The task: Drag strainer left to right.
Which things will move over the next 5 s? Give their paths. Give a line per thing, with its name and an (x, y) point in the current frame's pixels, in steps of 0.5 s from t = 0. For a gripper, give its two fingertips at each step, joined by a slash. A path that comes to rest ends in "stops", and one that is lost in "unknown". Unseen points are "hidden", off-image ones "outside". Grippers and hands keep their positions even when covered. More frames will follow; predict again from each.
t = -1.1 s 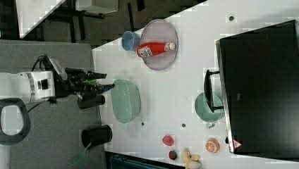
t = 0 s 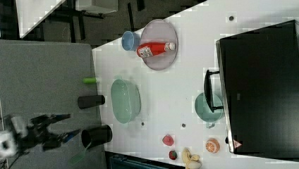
green oval strainer: (125, 101) (125, 101) (125, 101) (126, 101) (130, 102) (133, 103) (142, 102) (153, 100) (163, 98) (170, 99) (178, 101)
black robot gripper: (71, 115)/(80, 131) (93, 106)/(100, 121) (114, 98)/(119, 113) (128, 96)/(130, 112) (132, 96)/(135, 113) (136, 96)/(139, 115) (147, 94)/(150, 113) (158, 91)/(161, 112) (169, 89)/(172, 110) (180, 89)/(183, 111) (191, 90)/(193, 113)

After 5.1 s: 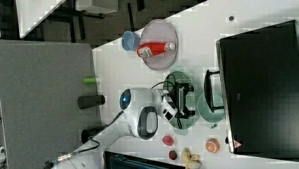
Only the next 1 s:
black robot gripper: (194, 90)/(195, 113) (164, 93)/(168, 114) (116, 96)/(126, 116)

